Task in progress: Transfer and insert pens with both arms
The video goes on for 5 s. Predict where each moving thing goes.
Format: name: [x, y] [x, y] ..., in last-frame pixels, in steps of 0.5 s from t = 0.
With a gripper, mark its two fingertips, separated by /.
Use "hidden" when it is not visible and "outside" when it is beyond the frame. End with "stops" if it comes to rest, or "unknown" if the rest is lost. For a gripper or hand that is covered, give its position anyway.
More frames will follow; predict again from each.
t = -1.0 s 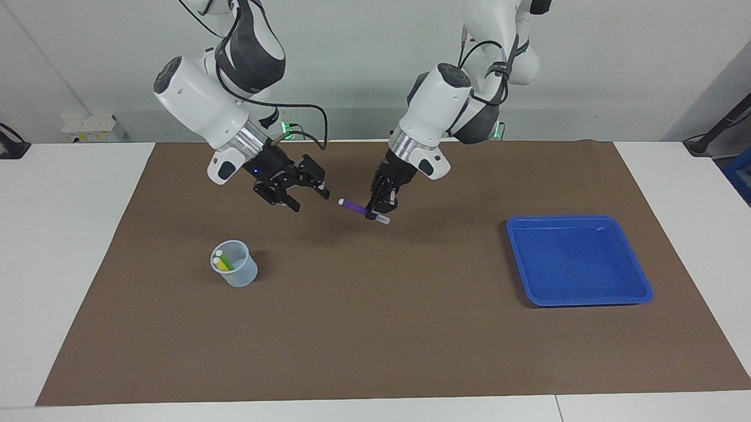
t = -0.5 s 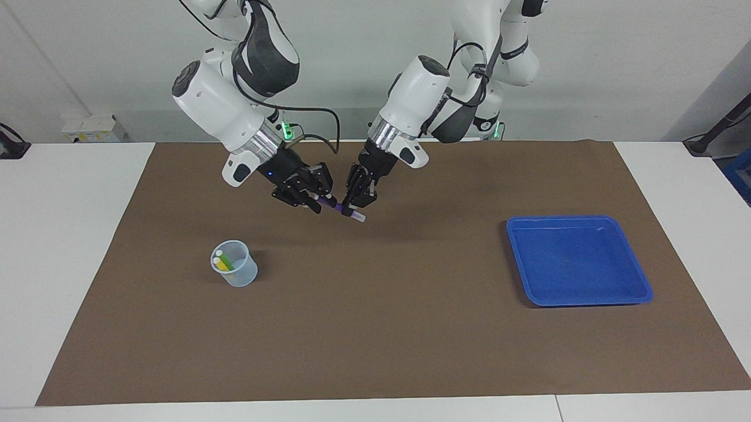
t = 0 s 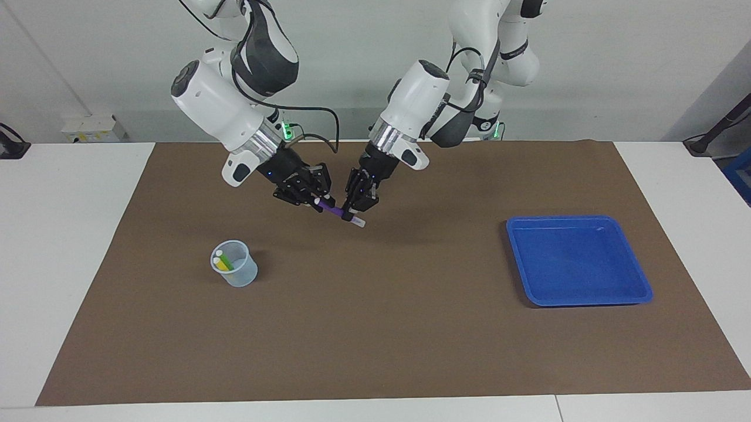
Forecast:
purple pen: [339, 212] [339, 212] [335, 211] [331, 212] [316, 216] [276, 223] [236, 230] [226, 244] [232, 261] stops
robot's left gripper: [345, 220]/[343, 216] [344, 220]/[342, 216] [340, 218]/[338, 214] [339, 218]/[337, 213] [344, 218]/[336, 202] [371, 215]/[366, 198] [428, 220]/[428, 202] [483, 220]/[488, 204] [515, 201]/[531, 189] [546, 166]/[569, 159] [551, 141]/[585, 136]
robot's right gripper: [322, 209]/[333, 205] [322, 209]/[332, 205] [323, 208]/[329, 205] [321, 208]/[328, 205] [312, 211]/[319, 207] [265, 221]/[273, 218] [217, 224]/[226, 222] [217, 239]/[226, 237] [221, 255]/[233, 252] [200, 245]/[239, 237] [169, 196]/[212, 190]

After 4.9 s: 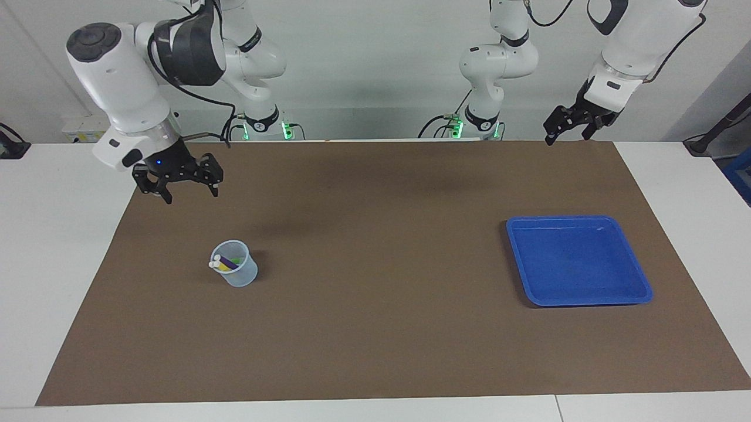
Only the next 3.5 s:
robot's left gripper: [550, 143]/[584, 137] [557, 143]/[592, 138] [562, 166]/[600, 161] [543, 166]/[582, 162] [548, 171]/[585, 165] [553, 172]/[590, 165] stops
robot's right gripper: [173, 202]/[215, 196] [164, 179]/[207, 174] [166, 180]/[209, 174] stops

